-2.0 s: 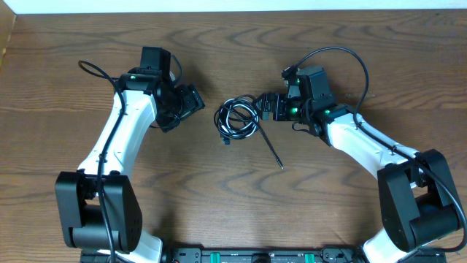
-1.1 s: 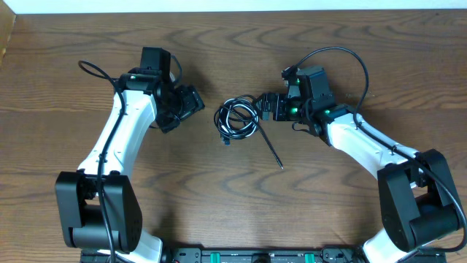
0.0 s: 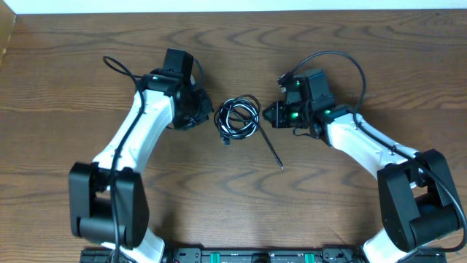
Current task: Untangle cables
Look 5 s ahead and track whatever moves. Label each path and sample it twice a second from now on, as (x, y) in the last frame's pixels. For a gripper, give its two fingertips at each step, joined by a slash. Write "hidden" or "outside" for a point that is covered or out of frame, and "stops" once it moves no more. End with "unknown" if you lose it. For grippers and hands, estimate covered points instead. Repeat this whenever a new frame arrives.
black cable: (239, 121) (239, 121) (253, 131) (254, 139) (253, 140) (254, 140) (255, 140) (255, 140) (256, 140) (259, 140) (264, 140)
white cable: (238, 119) (238, 119) (251, 129) (252, 136) (252, 137) (252, 137) (253, 137) (254, 137) (254, 137) (257, 137) (262, 137)
robot's left gripper: (207, 117)/(208, 117) (214, 105)/(215, 104) (233, 118)/(234, 118) (232, 114)/(234, 114) (229, 129)/(235, 127) (233, 141)/(241, 138) (236, 141)/(244, 139) (237, 142)/(244, 139) (238, 140)/(245, 138) (239, 137)/(246, 135) (242, 135)/(244, 135)
robot's right gripper: (262, 114)/(265, 114) (253, 102)/(255, 101) (259, 120)/(259, 120) (257, 133)/(260, 134) (260, 140)/(264, 139) (266, 145)/(270, 143) (262, 143)/(266, 141) (266, 145)/(270, 143) (266, 144)/(268, 143) (273, 146)/(273, 146) (270, 137)/(270, 137)

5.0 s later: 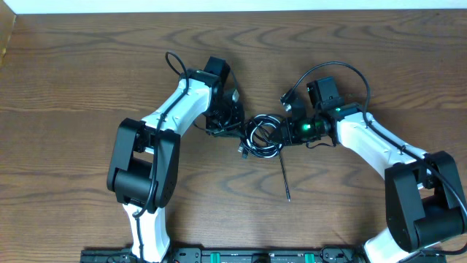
black cable: (264, 140) (265, 139) (267, 139) (268, 139) (268, 138) (271, 137) (280, 134) stops
white cable: (262, 137) (264, 136) (265, 136) (266, 136) (267, 135) (270, 134) (279, 132) stops
robot's left gripper: (242, 135)/(244, 135) (235, 138)/(250, 134) (246, 145)/(255, 143) (250, 140)/(258, 138) (251, 137)/(259, 135) (254, 136)/(263, 135) stops
robot's right gripper: (270, 137)/(270, 137) (271, 138)/(278, 137) (269, 142)/(273, 140) (273, 145)/(278, 143) (276, 146)/(280, 144) (281, 146)/(281, 146) (284, 143)/(284, 143) (271, 130)/(271, 130) (273, 137)/(278, 137) (274, 143)/(279, 141) (284, 140)/(289, 139)

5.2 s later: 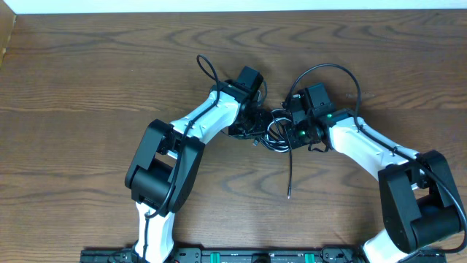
black cable: (278, 135) (277, 137) (273, 141) (269, 146) (266, 149) stops
white cable: (277, 133) (276, 134) (274, 139) (272, 144) (270, 147) stops
robot's left gripper: (258, 137)/(266, 136) (257, 137)/(265, 136) (256, 136)/(264, 136) (256, 137)/(264, 136) (252, 137)/(260, 136) (251, 143)/(257, 143) (251, 143)/(257, 143) (251, 143)/(257, 143) (250, 145)/(256, 145) (249, 146)/(255, 146) (254, 146)/(255, 146)
robot's right gripper: (285, 137)/(287, 136) (282, 141)/(286, 140) (276, 144)/(278, 144) (267, 148)/(267, 148) (257, 146)/(261, 148) (255, 147)/(257, 150) (257, 145)/(258, 147) (257, 139)/(261, 144) (256, 140)/(259, 146) (255, 143)/(258, 147) (256, 148)/(260, 151)

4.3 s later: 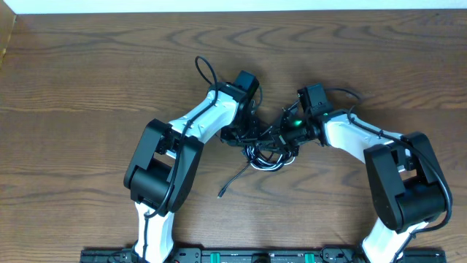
robot's right gripper: (255, 142)/(258, 147) (255, 144)/(258, 148) (261, 147)/(264, 151) (265, 154)/(269, 159) (265, 151)/(269, 156) (261, 148)/(263, 150) (257, 140)/(259, 142) (257, 138)/(261, 141) (255, 139)/(259, 142) (254, 139)/(257, 143) (252, 139)/(255, 143)

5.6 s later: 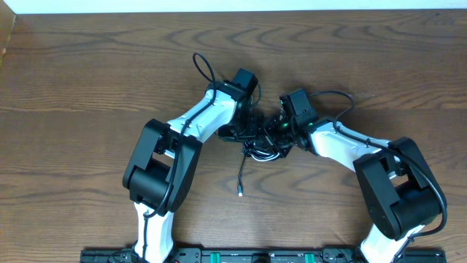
robot's right gripper: (250, 138)/(254, 144) (248, 136)/(250, 139) (251, 134)/(251, 135) (250, 117)/(250, 117) (265, 115)/(266, 116) (249, 134)/(254, 140) (251, 134)/(254, 137) (253, 132)/(256, 136) (258, 136)/(263, 141) stops

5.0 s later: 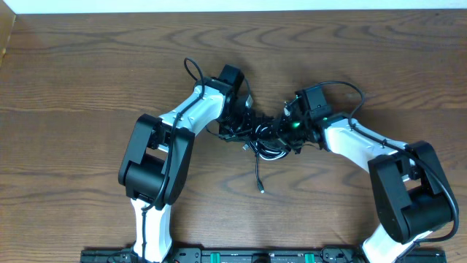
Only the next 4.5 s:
robot's right gripper: (259, 138)/(263, 142) (255, 137)/(256, 138) (256, 132)/(260, 136) (254, 131)/(259, 136) (254, 131)/(258, 138) (255, 134)/(255, 134) (263, 125)/(263, 125) (286, 106)/(286, 106) (261, 126)/(264, 131) (256, 134)/(261, 139)

